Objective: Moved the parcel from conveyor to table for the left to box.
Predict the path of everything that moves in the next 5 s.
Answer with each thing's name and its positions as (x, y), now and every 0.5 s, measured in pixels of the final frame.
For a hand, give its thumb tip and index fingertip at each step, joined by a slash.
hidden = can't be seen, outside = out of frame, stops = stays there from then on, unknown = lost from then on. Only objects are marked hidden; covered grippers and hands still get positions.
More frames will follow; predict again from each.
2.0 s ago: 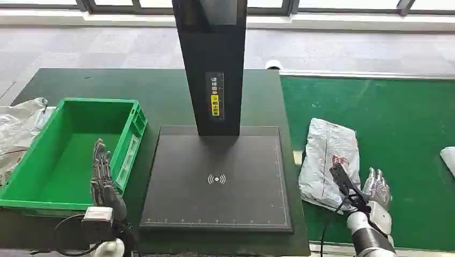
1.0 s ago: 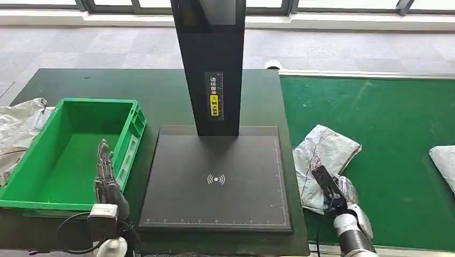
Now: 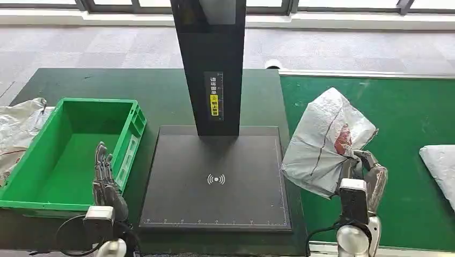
white plastic parcel with red print: (327, 143) (286, 144) (259, 161) (246, 167) (232, 172) (227, 175) (226, 175) (227, 175) stops
white plastic parcel with red print: (444, 179) (443, 182) (441, 186) (439, 188) (437, 190) (434, 192) (430, 193) (426, 193) (423, 194) (419, 195) (415, 195)
left robot hand: (110, 156)/(102, 143) (110, 153)/(100, 140) (109, 152)/(99, 139) (111, 153)/(101, 140) (113, 153)/(104, 140) (116, 153)/(108, 140) (115, 153)/(108, 139) (142, 163)/(137, 144) (189, 180)/(189, 153) (226, 193)/(229, 165) (226, 195)/(225, 182)
right robot hand: (349, 160)/(356, 152) (311, 162)/(315, 152) (281, 165)/(283, 155) (259, 176)/(260, 164) (237, 188)/(238, 173) (242, 195)/(255, 155) (253, 195)/(274, 141) (267, 202)/(301, 139) (285, 213)/(338, 139) (299, 223)/(368, 140) (299, 224)/(372, 142)

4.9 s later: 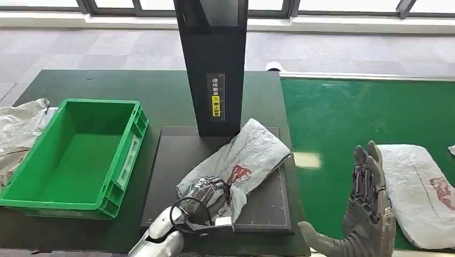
white plastic parcel with red print: (231, 173) (228, 174) (214, 173) (198, 170) (193, 169) (171, 163) (113, 150) (76, 143) (100, 146) (104, 150) (100, 154)
white plastic parcel with red print: (416, 195) (413, 195) (409, 194) (404, 194) (400, 194) (395, 193) (389, 193) (383, 193) (377, 192) (372, 192) (365, 191)
white plastic parcel with red print: (453, 151) (451, 153) (450, 155) (448, 157) (447, 159) (445, 162) (444, 164) (442, 166) (441, 168) (439, 170) (437, 172)
left robot hand: (226, 195)/(225, 182) (225, 196)/(225, 185) (208, 186)/(207, 177) (185, 174)/(184, 167) (175, 174)/(176, 166) (151, 168)/(149, 160) (77, 161)/(73, 154) (48, 156)/(41, 150) (81, 152)/(75, 147) (85, 155)/(76, 148) (77, 156)/(65, 147)
right robot hand: (299, 224)/(372, 142) (299, 223)/(372, 141) (299, 223)/(373, 142) (299, 224)/(373, 143) (299, 225)/(372, 143) (298, 225)/(369, 143) (298, 226)/(369, 144) (298, 227)/(369, 147) (294, 229)/(363, 147) (291, 225)/(357, 143) (299, 211)/(360, 143)

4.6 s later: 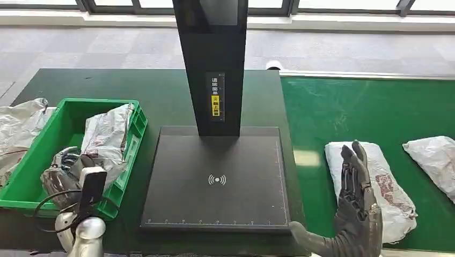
white plastic parcel with red print: (103, 150) (100, 155) (96, 160) (93, 164) stops
white plastic parcel with red print: (370, 192) (364, 191) (357, 191) (352, 190) (346, 190) (337, 188) (337, 184) (318, 180) (293, 176) (269, 173) (251, 165)
white plastic parcel with red print: (439, 170) (437, 173) (435, 175) (432, 177) (427, 179) (419, 180) (418, 181) (415, 182) (412, 182) (409, 182) (405, 181)
left robot hand: (85, 156)/(75, 148) (75, 156)/(63, 147) (64, 157)/(51, 145) (71, 152)/(59, 140) (104, 144)/(96, 131) (115, 143)/(109, 127) (114, 146)/(109, 131) (120, 152)/(112, 130) (127, 159)/(117, 127) (134, 167)/(122, 125) (137, 167)/(124, 123)
right robot hand: (290, 224)/(355, 142) (302, 208)/(361, 143) (313, 192)/(367, 144) (326, 185)/(374, 154) (348, 206)/(382, 189) (345, 210)/(365, 201) (350, 198)/(360, 190) (327, 186)/(338, 175) (297, 174)/(311, 160) (267, 161)/(284, 146) (246, 158)/(257, 135)

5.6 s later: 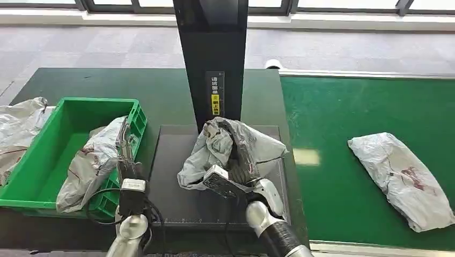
white plastic parcel with red print: (230, 154) (230, 159) (227, 160) (227, 160) (238, 158) (249, 163) (241, 162) (225, 156) (182, 138) (120, 119) (77, 120)
white plastic parcel with red print: (401, 181) (396, 181) (390, 180) (385, 180) (380, 180) (375, 180) (369, 180) (364, 180) (359, 178) (353, 178) (347, 177)
left robot hand: (139, 164)/(127, 121) (127, 168)/(110, 130) (154, 163)/(139, 120) (160, 161)/(144, 119) (215, 160)/(221, 126) (227, 170)/(235, 147) (222, 170)/(232, 152) (206, 163)/(215, 148) (165, 163)/(157, 139) (112, 155)/(86, 128) (79, 145)/(57, 125)
right robot hand: (225, 158)/(223, 123) (214, 192)/(234, 141) (232, 214)/(259, 146) (240, 222)/(271, 146) (270, 243)/(323, 147) (272, 242)/(328, 131) (272, 241)/(328, 128) (274, 239)/(338, 133) (282, 240)/(353, 144) (284, 241)/(355, 146) (287, 243)/(357, 147)

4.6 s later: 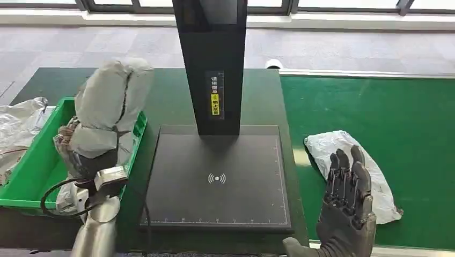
white plastic parcel with red print: (107, 115) (70, 122) (62, 127) (73, 133) (84, 138) (87, 141) stops
white plastic parcel with red print: (352, 177) (346, 177) (340, 177) (335, 177) (329, 177) (325, 177) (322, 176) (320, 176) (317, 176) stops
left robot hand: (101, 153)/(72, 126) (74, 143)/(53, 124) (64, 144)/(40, 124) (64, 153)/(31, 124) (65, 161)/(22, 125) (84, 166)/(50, 123) (116, 168)/(103, 119) (124, 168)/(112, 120) (126, 169)/(115, 121) (129, 170)/(117, 123) (130, 170)/(117, 124)
right robot hand: (284, 241)/(355, 146) (287, 244)/(357, 147) (294, 238)/(359, 146) (302, 226)/(361, 142) (310, 214)/(363, 138) (324, 205)/(374, 152) (342, 198)/(392, 177) (334, 198)/(372, 180) (327, 194)/(353, 181) (319, 190)/(334, 181) (320, 187)/(332, 180)

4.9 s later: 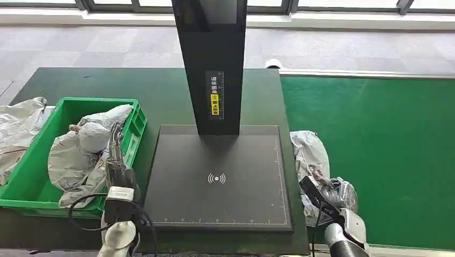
white plastic parcel with red print: (314, 178) (326, 158) (338, 138) (339, 127) (300, 150) (262, 173) (248, 181) stops
left robot hand: (130, 170)/(117, 124) (130, 171)/(117, 125) (130, 172)/(116, 126) (130, 172)/(116, 127) (132, 169)/(118, 125) (133, 165)/(120, 123) (138, 163)/(125, 121) (144, 162)/(132, 121) (163, 170)/(156, 126) (195, 186)/(199, 141) (219, 197)/(229, 160)
right robot hand: (316, 187)/(328, 180) (337, 183)/(350, 177) (358, 179)/(372, 173) (368, 176)/(381, 170) (330, 178)/(339, 169) (292, 179)/(297, 168) (276, 183)/(282, 165) (267, 189)/(277, 160) (270, 196)/(288, 149) (286, 200)/(309, 135) (296, 204)/(326, 126)

